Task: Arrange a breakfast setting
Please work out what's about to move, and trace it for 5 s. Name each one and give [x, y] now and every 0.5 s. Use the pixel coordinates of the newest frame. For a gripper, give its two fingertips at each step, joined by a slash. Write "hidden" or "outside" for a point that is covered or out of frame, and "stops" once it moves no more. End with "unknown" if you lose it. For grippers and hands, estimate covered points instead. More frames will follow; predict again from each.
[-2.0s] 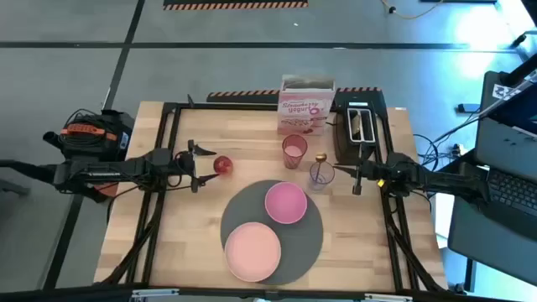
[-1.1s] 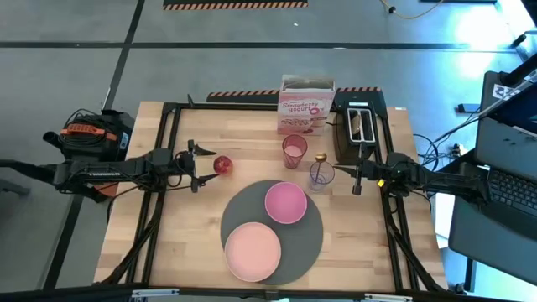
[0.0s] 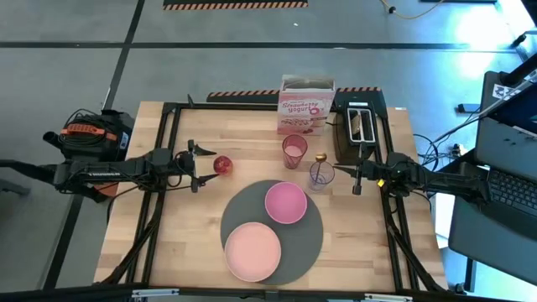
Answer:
robot's left gripper: [217, 155]/[219, 175] [218, 154]/[219, 175] [211, 142]/[211, 161] [195, 116]/[204, 133] [249, 104]/[255, 127] [252, 70]/[257, 86] [261, 98]/[260, 112] [267, 97]/[270, 113] [268, 99]/[272, 117] [272, 100]/[274, 117] [278, 104]/[280, 119]
robot's right gripper: [335, 165]/[335, 165] [335, 164]/[335, 164] [340, 158]/[340, 158] [353, 151]/[353, 151] [381, 148]/[381, 148] [379, 153]/[379, 153] [379, 150]/[379, 150] [377, 149]/[377, 149] stops

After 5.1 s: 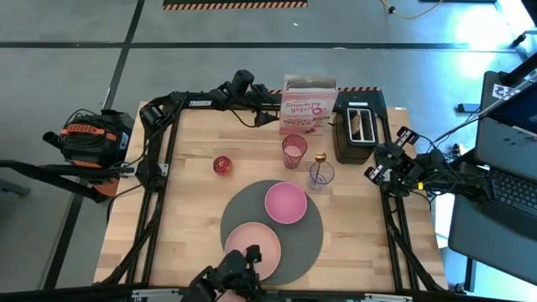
robot's left gripper: [279, 105]/[280, 120] [280, 110]/[280, 125] [284, 108]/[284, 124] [288, 113]/[287, 129] [289, 113]/[290, 129] [290, 117]/[291, 131] [290, 120]/[291, 128] [291, 120]/[292, 128] [290, 121]/[291, 128] [289, 118]/[289, 125] [288, 113]/[288, 121]

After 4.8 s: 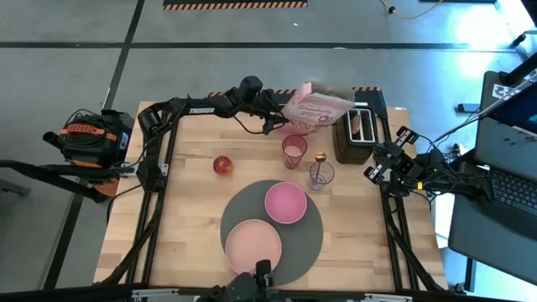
pink cereal bag: [315, 108] [314, 110] [313, 108] [311, 106] [302, 101] [290, 98] [270, 103] [260, 137] [252, 164] [248, 169] [246, 175]
robot's left gripper: [288, 113]/[289, 120] [286, 117]/[286, 124] [286, 118]/[286, 123] [281, 105]/[281, 111] [271, 98]/[272, 105] [259, 95]/[259, 102] [235, 102]/[235, 109] [224, 136]/[223, 143] [221, 149]/[219, 155] [226, 162]/[223, 167] [229, 163]/[226, 168]
robot's right gripper: [376, 146]/[376, 146] [376, 146]/[376, 146] [376, 145]/[376, 145] [375, 144]/[375, 144] [375, 143]/[375, 143] [374, 142]/[374, 142] [377, 138]/[377, 138] [378, 132]/[378, 132] stops

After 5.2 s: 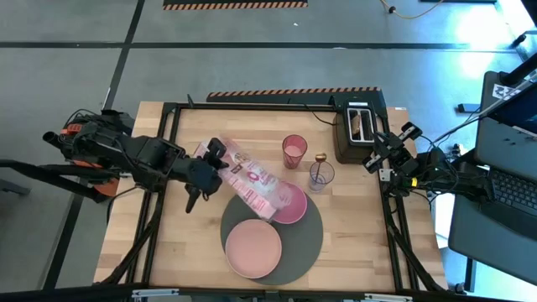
robot's left gripper: [228, 166]/[225, 171] [230, 165]/[226, 169] [233, 164]/[230, 167] [235, 165]/[232, 168] [236, 164]/[232, 167] [236, 163]/[233, 166] [236, 160]/[232, 163] stops

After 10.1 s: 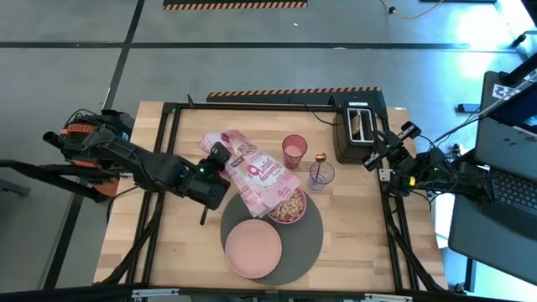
pink cereal bag: [251, 172] [256, 149] [261, 125] [265, 108] [268, 98] [281, 100] [286, 102] [285, 104] stops
robot's left gripper: [228, 158]/[228, 158] [219, 149]/[219, 149] [223, 130]/[223, 130] [231, 107]/[231, 107] [241, 102]/[241, 102] [261, 107]/[261, 107] [264, 109]/[264, 109] [263, 109]/[263, 111] [266, 114]/[266, 118] [266, 112]/[266, 120] [266, 109]/[267, 123]

